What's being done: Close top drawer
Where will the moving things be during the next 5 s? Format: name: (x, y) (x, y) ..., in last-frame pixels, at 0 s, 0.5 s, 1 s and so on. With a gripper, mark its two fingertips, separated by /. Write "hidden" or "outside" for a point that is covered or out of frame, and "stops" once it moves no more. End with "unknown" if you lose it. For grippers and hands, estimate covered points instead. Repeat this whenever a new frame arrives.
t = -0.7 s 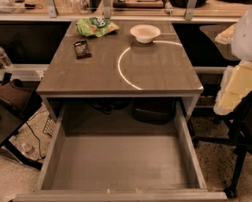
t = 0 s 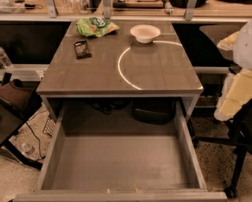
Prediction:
white robot gripper with yellow padded fingers: (218, 46)/(219, 117) (223, 91)/(225, 149) (228, 136)/(232, 181) (230, 181)/(235, 200) outside outside outside outside outside outside outside

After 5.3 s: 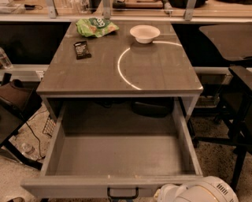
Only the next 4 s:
gray drawer with black handle: (121, 143) (121, 136) (121, 129) (121, 127) (121, 125) (122, 119) (122, 113) (122, 108) (122, 102)
white robot gripper with yellow padded fingers: (157, 193)/(162, 198) (155, 188)/(159, 194) (153, 183)/(156, 190) (153, 171)/(156, 180) (153, 160)/(156, 171) (152, 149)/(154, 160) (152, 140)/(154, 151) (152, 131)/(154, 142) (152, 123)/(154, 133)

